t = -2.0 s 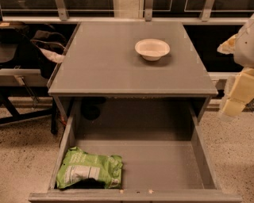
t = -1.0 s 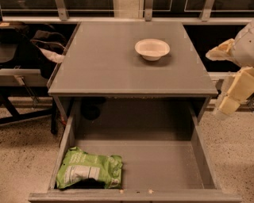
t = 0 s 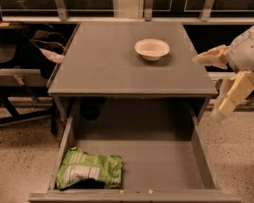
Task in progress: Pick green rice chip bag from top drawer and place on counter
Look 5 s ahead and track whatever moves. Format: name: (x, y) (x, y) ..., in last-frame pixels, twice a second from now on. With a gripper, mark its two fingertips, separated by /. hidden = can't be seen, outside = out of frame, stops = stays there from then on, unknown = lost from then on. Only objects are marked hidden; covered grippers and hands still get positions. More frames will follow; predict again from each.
robot gripper: (193, 60)/(215, 120) (188, 65)/(203, 125) (182, 78)/(190, 138) (177, 90)/(180, 150) (178, 95)/(174, 157) (164, 104)/(153, 163) (151, 111)/(136, 169) (137, 114)/(121, 170) (138, 114)/(120, 170) (128, 115)/(110, 170) (120, 118)/(101, 172)

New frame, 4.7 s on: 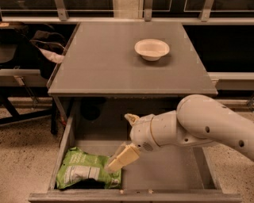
green rice chip bag: (88, 169) (88, 169) (88, 169) (88, 169) (88, 169) (88, 169) (88, 169) (87, 169) (87, 168) (89, 166) (89, 164)
robot gripper: (125, 116)/(107, 170) (117, 119)/(99, 173) (112, 123)/(93, 176) (109, 125)/(90, 177) (112, 126)/(91, 178) (109, 129)/(87, 179) (107, 132)/(85, 181) (100, 138)/(80, 185) (96, 142)/(79, 179) (90, 149)/(81, 170) (89, 149)/(82, 167)

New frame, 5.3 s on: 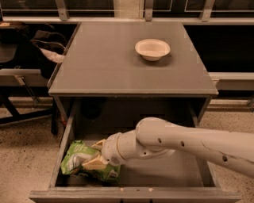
green rice chip bag: (90, 162) (86, 149) (88, 135) (94, 118) (94, 101) (95, 94) (94, 94) (88, 77) (87, 67) (93, 64) (95, 58)
robot gripper: (89, 148)/(82, 165) (86, 134)/(79, 153) (88, 120)/(81, 139) (94, 102)/(87, 121) (97, 84)/(88, 102) (98, 78)/(87, 94) (96, 79)/(86, 93) (92, 61)/(80, 77) (91, 50)/(79, 66) (96, 49)/(84, 63) (98, 43)/(86, 57)

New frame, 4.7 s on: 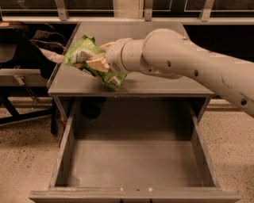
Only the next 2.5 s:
green rice chip bag: (95, 63) (95, 55) (96, 50) (97, 47) (98, 46) (98, 59)
robot gripper: (98, 48)/(86, 62) (97, 41)/(86, 55) (99, 36)/(87, 50) (100, 33)/(88, 48) (102, 32)/(89, 46) (114, 22)/(83, 59)

